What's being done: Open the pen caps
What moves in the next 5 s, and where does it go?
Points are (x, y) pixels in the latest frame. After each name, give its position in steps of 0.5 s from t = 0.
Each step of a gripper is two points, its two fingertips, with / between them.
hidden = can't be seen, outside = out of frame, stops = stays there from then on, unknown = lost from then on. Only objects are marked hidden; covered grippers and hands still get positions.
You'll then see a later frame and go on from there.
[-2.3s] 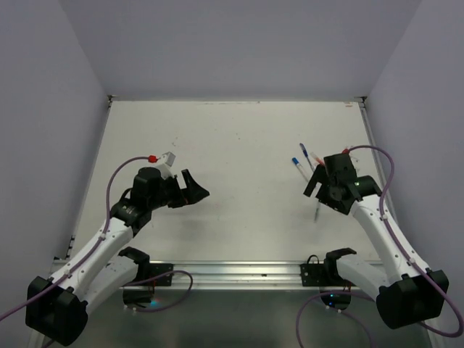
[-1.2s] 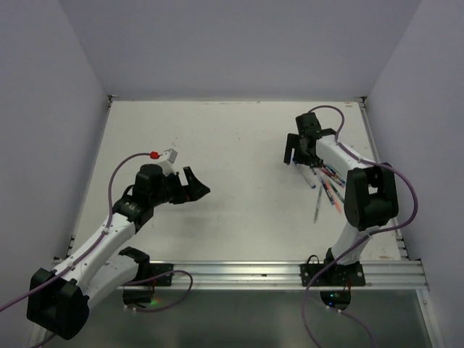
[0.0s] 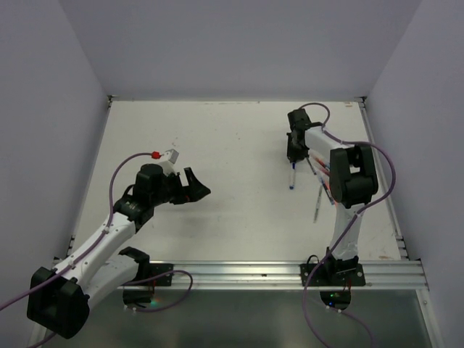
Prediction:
white marker with blue end: (293, 175) (245, 186) (213, 190) (209, 188) (208, 188) (206, 187) (204, 187) (202, 187) (203, 188) (197, 184) (183, 182)
blue marker cap: (294, 163) (244, 169) (213, 169) (212, 167) (211, 166) (210, 165) (208, 166) (205, 165) (217, 147) (222, 127) (203, 135)
robot's left gripper: (192, 193)/(209, 191) (200, 185)/(214, 185) (204, 187)/(214, 187) (212, 190)/(212, 190) (210, 189)/(211, 189) (204, 191)/(213, 192) (209, 192)/(210, 193) (206, 193)/(207, 193) (203, 187)/(204, 187) (208, 198)/(209, 199) (182, 196)/(184, 196)
robot's right gripper: (293, 161)/(293, 161) (239, 163)/(241, 163) (211, 173)/(212, 173) (211, 169)/(214, 169) (210, 168)/(211, 168) (209, 168)/(209, 168) (205, 167)/(213, 169) (205, 168)/(206, 168) (205, 159)/(205, 159) (237, 123)/(237, 123) (203, 145)/(203, 145)

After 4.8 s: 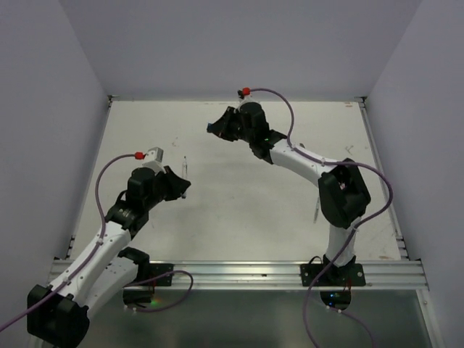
white marker with blue end: (184, 177) (182, 189) (179, 201) stops
blue marker cap: (210, 127) (196, 146) (182, 166) (179, 159) stops
robot's left gripper: (187, 183)/(189, 183) (175, 199)/(177, 198) (180, 206)/(182, 205) (179, 205)/(185, 203) (175, 203)/(184, 199) (167, 204)/(182, 198) (181, 186)/(197, 183) (216, 199)/(231, 201) (221, 203)/(235, 205) stops
robot's right gripper: (210, 129)/(210, 129) (195, 156)/(196, 156) (182, 165)/(183, 165) (180, 160)/(181, 160) (177, 158)/(183, 158) (174, 156)/(187, 156) (255, 124)/(277, 131) (291, 159)/(311, 167) (290, 148)/(309, 153) (290, 142)/(306, 145) (298, 146)/(306, 147)

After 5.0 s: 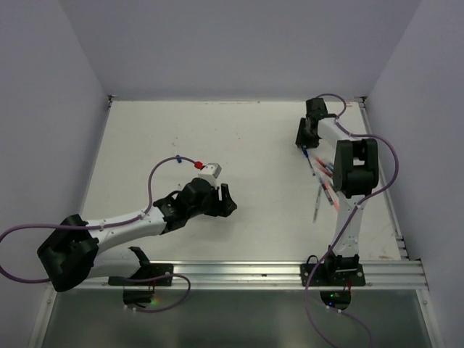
ballpoint pen with blue grip: (308, 160) (297, 161) (265, 172) (242, 179) (233, 179) (225, 182) (219, 184) (212, 186) (198, 185) (181, 182) (187, 188)
clear pen cap with blue clip: (303, 148) (298, 149) (266, 158) (242, 163) (234, 163) (228, 160) (225, 146) (221, 132) (213, 137) (196, 165) (188, 162)
robot's left gripper: (221, 203)/(236, 205) (222, 202)/(236, 204) (238, 193)/(249, 198) (242, 194)/(253, 198) (236, 196)/(236, 196) (232, 197)/(232, 197) (229, 197)/(230, 197) (221, 203)/(222, 204) (199, 201)/(200, 201) (186, 194)/(186, 194) (193, 204)/(193, 204)
robot's right gripper: (298, 146)/(305, 148) (298, 148)/(299, 148) (255, 157)/(255, 157) (239, 159)/(240, 159) (233, 158)/(237, 159) (224, 163)/(228, 164) (222, 163)/(223, 163) (219, 130)/(220, 131) (211, 138)/(212, 138) (192, 168)/(193, 168) (186, 161)/(188, 161)

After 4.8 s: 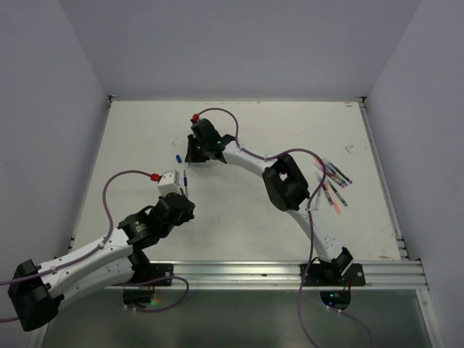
ballpoint pen with blue grip: (186, 188) (187, 188) (191, 191) (194, 196) (194, 202) (194, 206) stops
slim grey-green pen: (318, 204) (318, 204) hidden (318, 204) (318, 204) (318, 204) (318, 204) (318, 204) (314, 200) (273, 191) (239, 191)
small translucent pen cap: (321, 187) (321, 187) hidden hidden hidden hidden hidden hidden hidden (253, 167) (240, 172)
robot's left gripper: (192, 204)/(192, 204) (193, 203)/(193, 203) (195, 203)/(196, 203) (194, 212)/(194, 211) (192, 213)/(194, 213) (188, 217)/(194, 216) (198, 188)/(209, 188) (206, 188)/(217, 189) (206, 190)/(216, 192) (219, 202)/(222, 203) (228, 205)/(237, 210)
robot's right gripper: (187, 161)/(189, 161) (183, 159)/(190, 159) (184, 157)/(198, 157) (242, 142)/(263, 144) (268, 176)/(291, 179) (281, 180)/(305, 185) (304, 194)/(325, 203) (311, 199)/(318, 202) (312, 199)/(312, 199) (272, 192)/(272, 192) (238, 192)/(238, 192)

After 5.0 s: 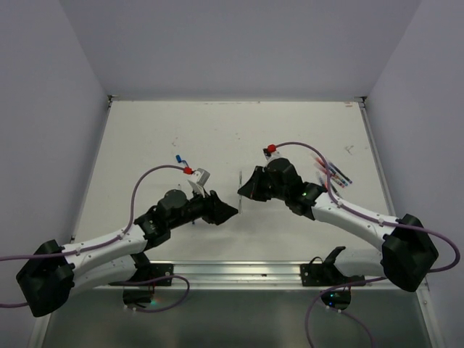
slim grey-green pen: (240, 191) (227, 190) (227, 191) (224, 191) (222, 195) (220, 196) (219, 201) (194, 188) (179, 182) (182, 183) (192, 187)
small translucent pen cap: (241, 173) (228, 171) (231, 172) hidden hidden hidden hidden hidden hidden (190, 159) (186, 159)
robot's left gripper: (228, 205)/(237, 210) (233, 208)/(235, 209) (232, 208)/(233, 209) (229, 209)/(229, 210) (227, 213)/(227, 213) (225, 213)/(225, 214) (223, 217)/(223, 217) (201, 204)/(201, 204) (189, 198)/(189, 198) (190, 199)/(191, 199) (198, 203)/(198, 203)
robot's right gripper: (239, 191)/(240, 191) (226, 192)/(226, 192) (222, 182)/(233, 183) (217, 178)/(225, 178) (218, 175)/(224, 175) (219, 175)/(219, 175) (227, 133)/(227, 133) (212, 136)/(212, 136) (198, 161)/(198, 161) (191, 158)/(196, 158) (199, 159)/(210, 159)

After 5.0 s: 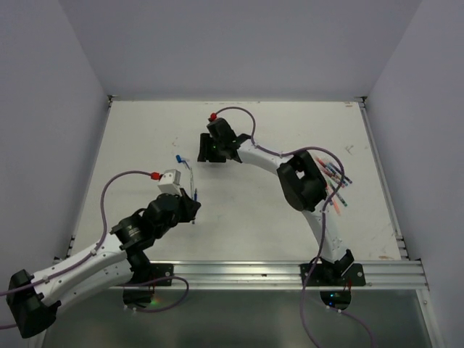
slim grey-green pen: (192, 187) (204, 199) (206, 204) (210, 207) stops
dark blue pen with clear cap: (325, 189) (325, 189) (325, 189) (325, 189) (325, 189) (325, 189) (319, 187) (290, 189) (249, 189) (234, 189) (230, 190)
robot's left gripper: (198, 204)/(199, 204) (206, 213)/(207, 213) (205, 216)/(207, 216) (199, 215)/(206, 214) (216, 205)/(224, 205) (227, 206)/(234, 207) (227, 206)/(234, 207) (228, 207)/(238, 210) (232, 205)/(242, 208) (235, 208)/(238, 209) (233, 207)/(233, 207)
robot's right gripper: (199, 159)/(210, 159) (260, 143)/(282, 146) (301, 159)/(328, 164) (303, 165)/(329, 170) (313, 172)/(328, 176) (318, 186)/(329, 188) (318, 185)/(322, 186) (288, 186)/(288, 186) (242, 187)/(242, 187) (232, 188)/(232, 188) (222, 179)/(234, 181)

